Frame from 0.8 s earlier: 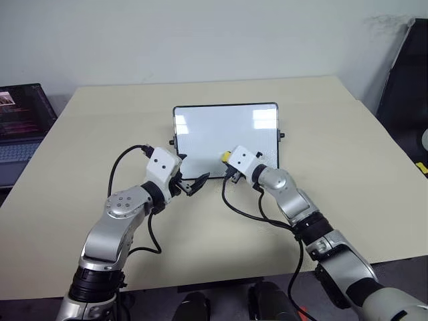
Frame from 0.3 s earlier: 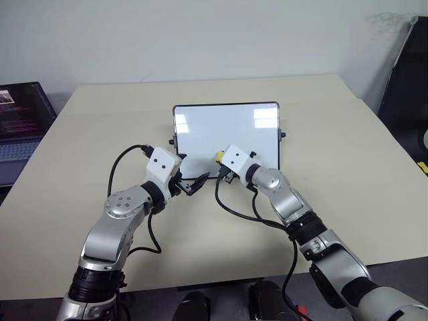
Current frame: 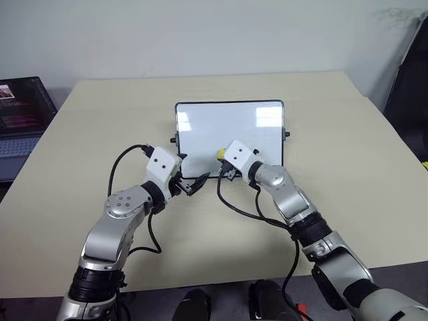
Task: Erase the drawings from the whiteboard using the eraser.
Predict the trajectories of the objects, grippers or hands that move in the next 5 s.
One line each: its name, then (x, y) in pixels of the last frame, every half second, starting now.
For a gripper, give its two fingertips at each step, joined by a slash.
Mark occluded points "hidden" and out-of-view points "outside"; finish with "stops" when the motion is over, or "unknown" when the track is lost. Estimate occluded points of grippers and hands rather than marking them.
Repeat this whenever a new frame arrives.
yellow and black eraser: (229, 158) (242, 151) (245, 152) (234, 160) (238, 162) (246, 162) (255, 162) (286, 165) (312, 180) (310, 184) (307, 184)
left gripper: (187, 155)/(211, 173) (191, 158)/(213, 176) (193, 160)/(215, 178) (192, 160)/(214, 178) (192, 159)/(214, 178) (193, 159)/(215, 178) (194, 159)/(215, 178) (219, 173)/(236, 197) (228, 179)/(243, 207) (228, 181)/(242, 210) (228, 182)/(241, 210)
right gripper: (223, 163)/(234, 151) (234, 154)/(248, 143) (237, 154)/(251, 144) (228, 164)/(239, 153) (231, 165)/(243, 155) (238, 165)/(252, 155) (245, 164)/(260, 155) (276, 164)/(291, 157) (301, 174)/(317, 171) (299, 177)/(316, 175) (294, 176)/(321, 172)

